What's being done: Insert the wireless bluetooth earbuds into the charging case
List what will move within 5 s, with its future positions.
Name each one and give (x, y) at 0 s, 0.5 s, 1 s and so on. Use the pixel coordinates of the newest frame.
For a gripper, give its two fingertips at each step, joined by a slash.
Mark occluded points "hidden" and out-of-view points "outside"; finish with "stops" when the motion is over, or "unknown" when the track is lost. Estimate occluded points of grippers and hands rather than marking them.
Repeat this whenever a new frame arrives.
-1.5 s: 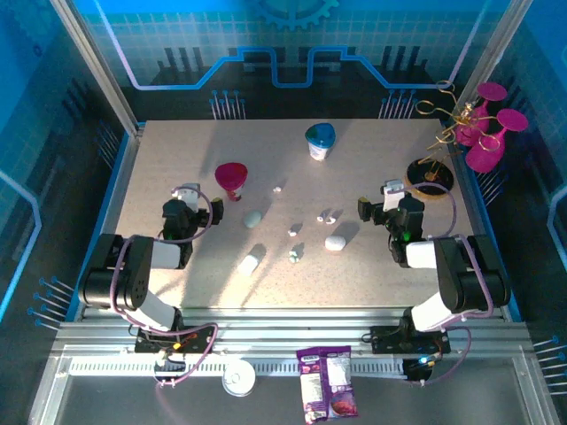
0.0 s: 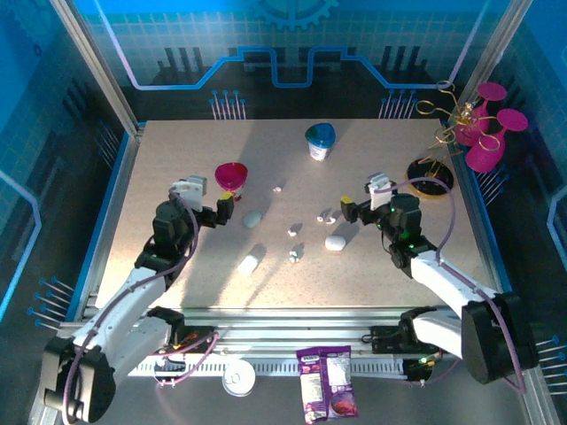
robot's left gripper: (194, 186)/(227, 193) (205, 213)/(235, 214) (214, 245)/(243, 242) (222, 266)/(251, 267) (236, 265)/(258, 272) (240, 265)/(258, 273) (242, 265)/(254, 270) (248, 250)/(262, 256) (236, 263)/(257, 271) (241, 266)/(255, 271) (239, 266)/(257, 271)
robot's right gripper: (346, 196)/(375, 184) (300, 233)/(321, 209) (274, 261)/(287, 232) (273, 260)/(288, 232) (277, 259)/(292, 232) (278, 258)/(293, 232) (279, 258)/(295, 232) (296, 233)/(316, 219) (298, 237)/(318, 224) stops

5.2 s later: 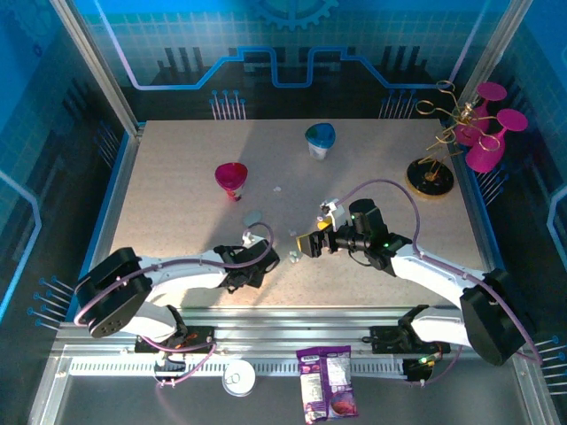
white charging case: hidden hidden (290, 232) (290, 232) (292, 233) (297, 226) (302, 210) (298, 207) (295, 211) (293, 215) (292, 223)
robot's left gripper: (240, 267)/(256, 272) (246, 263)/(257, 266) (274, 236)/(283, 245) (285, 233)/(292, 244) (286, 234)/(293, 245) (280, 224)/(299, 251) (286, 219)/(298, 244) (297, 215)/(301, 236) (298, 213)/(300, 225) stops
robot's right gripper: (299, 239)/(318, 226) (304, 234)/(323, 224) (313, 215)/(331, 211) (299, 229)/(311, 227) (297, 233)/(302, 233) (302, 225)/(304, 225) (312, 207)/(312, 206) (310, 206)/(310, 204) (307, 212)/(307, 210) (306, 215)/(305, 213) (306, 222)/(305, 206)

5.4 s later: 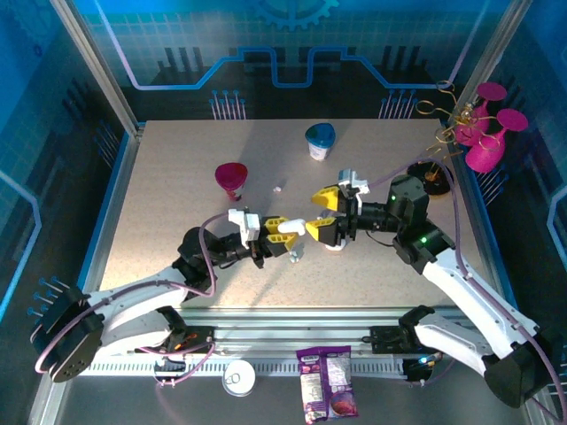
robot's right gripper: (308, 224)/(313, 201) (298, 234)/(299, 221) (299, 232)/(299, 227) (299, 226)/(299, 221) (299, 227)/(300, 222) (301, 227)/(301, 223) (302, 226)/(307, 209) (305, 218)/(316, 192) (334, 195)/(356, 183) (335, 212)/(356, 213) (335, 222)/(348, 225)

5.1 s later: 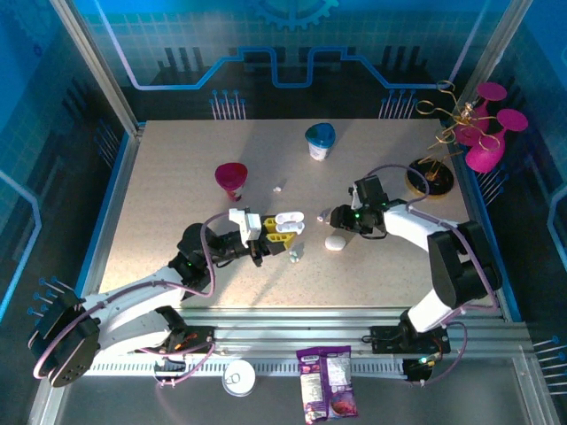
white charging case: (289, 223) (289, 223) (290, 223) (290, 223) (290, 223) (290, 223) (291, 224) (293, 224) (298, 222) (299, 220) (300, 218)
white earbud: (330, 220) hidden hidden hidden hidden hidden hidden hidden hidden hidden (310, 214)
robot's left gripper: (293, 225)/(295, 232) (293, 225)/(295, 232) (293, 225)/(295, 232) (293, 224)/(295, 232) (293, 225)/(295, 232) (293, 225)/(295, 232) (293, 225)/(295, 232) (296, 227)/(298, 233) (300, 225)/(302, 231) (299, 221)/(301, 227) (302, 220)/(305, 225)
robot's right gripper: (334, 221)/(347, 224) (325, 217)/(337, 219) (321, 214)/(331, 216) (325, 215)/(333, 216) (325, 216)/(330, 217) (325, 216)/(330, 217) (326, 217)/(331, 217) (336, 227)/(340, 226) (333, 209)/(338, 207) (326, 208)/(330, 205) (313, 216)/(316, 211)

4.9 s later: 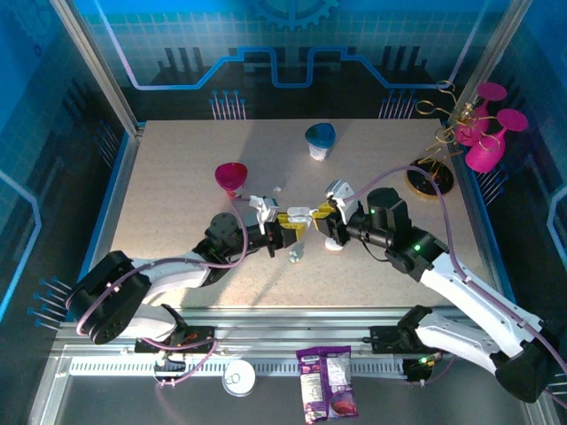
white charging case: (299, 218) (300, 217) (301, 219) (301, 216) (300, 212) (296, 211) (289, 212) (282, 216) (283, 218) (284, 221) (285, 223)
white earbud: (311, 213) (307, 215) (307, 216) (307, 215) (307, 213) (303, 214) (297, 214) (290, 218) (291, 220) (292, 223) (293, 225)
robot's left gripper: (301, 221)/(304, 225) (304, 221)/(306, 225) (305, 223)/(307, 228) (305, 219)/(307, 223) (305, 216)/(307, 220) (305, 213)/(306, 218) (292, 215)/(294, 221) (285, 218)/(288, 224) (286, 220)/(288, 226) (288, 224)/(290, 230) (289, 225)/(291, 232)
robot's right gripper: (314, 215)/(318, 210) (309, 215)/(313, 211) (310, 213)/(313, 209) (310, 212)/(313, 208) (309, 213)/(313, 207) (308, 216)/(322, 196) (340, 189)/(358, 182) (323, 205)/(337, 205) (302, 210)/(316, 207) (303, 218)/(317, 214) (311, 228)/(325, 225)

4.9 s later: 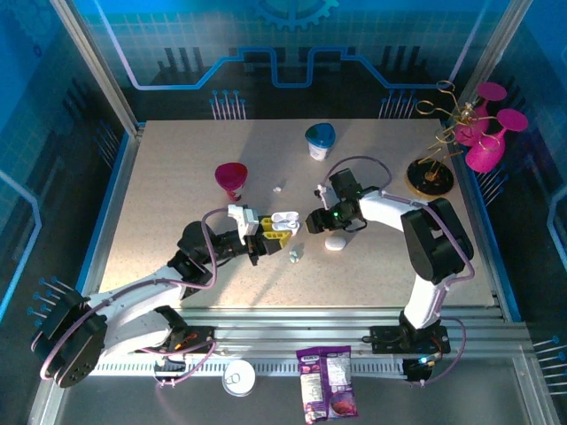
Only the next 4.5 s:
white charging case: (285, 223) (286, 224) (287, 226) (287, 227) (288, 227) (288, 227) (288, 227) (288, 227) (293, 219) (300, 209)
white earbud: (293, 225) (294, 226) (295, 228) (295, 229) (296, 229) (296, 229) (296, 229) (296, 229) (301, 221) (307, 210)
robot's left gripper: (289, 225)/(290, 232) (289, 226)/(291, 233) (290, 228)/(291, 235) (290, 229)/(292, 235) (290, 229)/(292, 236) (291, 229)/(292, 236) (291, 229)/(292, 236) (291, 229)/(292, 236) (292, 227)/(294, 233) (301, 214)/(304, 219)
robot's right gripper: (310, 228)/(324, 225) (312, 210)/(328, 207) (307, 230)/(320, 219) (312, 229)/(323, 220) (310, 226)/(323, 219) (309, 223)/(319, 217) (311, 222)/(317, 218) (313, 222)/(318, 219) (323, 205)/(329, 202) (329, 188)/(336, 186)

